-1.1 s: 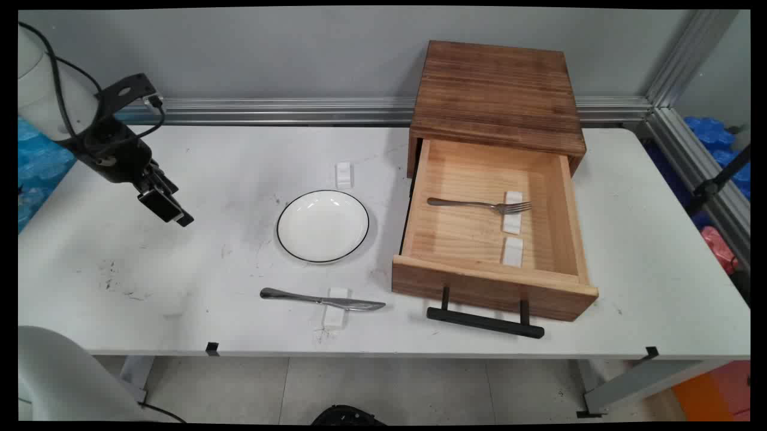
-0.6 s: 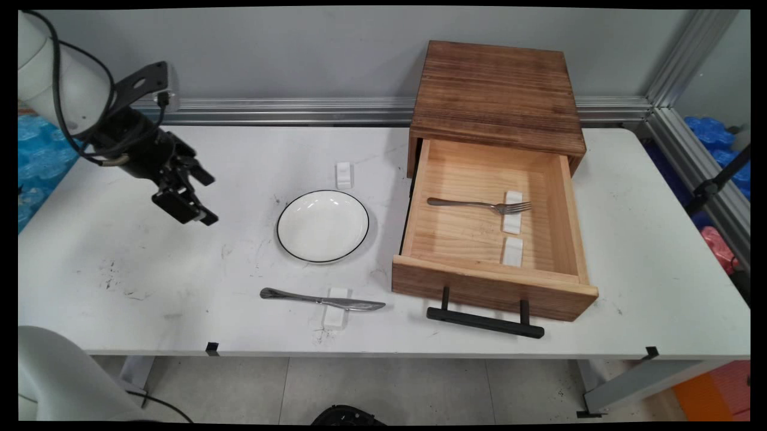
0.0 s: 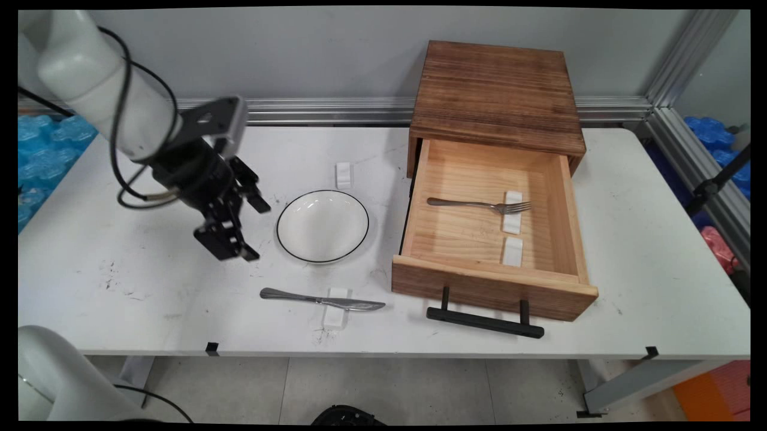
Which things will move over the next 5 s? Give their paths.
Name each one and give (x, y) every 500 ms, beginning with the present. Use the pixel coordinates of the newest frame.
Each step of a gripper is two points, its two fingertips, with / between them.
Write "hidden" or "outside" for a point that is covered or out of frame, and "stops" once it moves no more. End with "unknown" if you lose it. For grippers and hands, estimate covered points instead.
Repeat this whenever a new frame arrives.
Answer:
silver table knife: (324, 300) (324, 300) (324, 300) (324, 300) (324, 300) (324, 300) (324, 300) (321, 303) (311, 302) (298, 290) (295, 257)
black robot gripper: (254, 257)/(266, 210) (274, 286)/(284, 240) (289, 303)/(293, 262) (301, 317)/(300, 280) (301, 322)/(300, 285) (300, 322)/(303, 288) (302, 317)/(309, 290) (304, 310)/(309, 296) (297, 304)/(300, 297) (284, 293)/(287, 287) (281, 262)/(283, 255)

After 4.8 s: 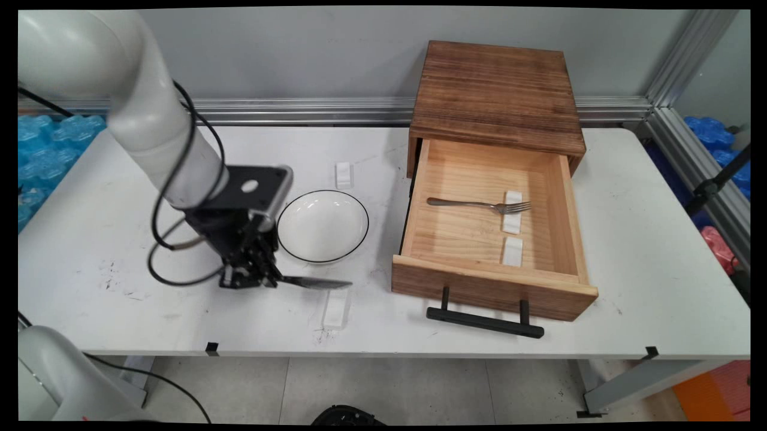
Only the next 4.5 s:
silver table knife: (288, 279) (307, 225) (381, 184) (452, 162) (491, 190) (503, 214) (501, 230) (496, 241) (492, 247) (490, 250)
black robot gripper: (274, 283)/(277, 275) (290, 231)/(293, 224) (363, 193)/(363, 185) (433, 172)/(431, 162) (470, 198)/(469, 188) (481, 221)/(481, 212) (481, 236)/(481, 226) (477, 244)/(478, 235) (474, 249)/(475, 241) (473, 251)/(475, 243)

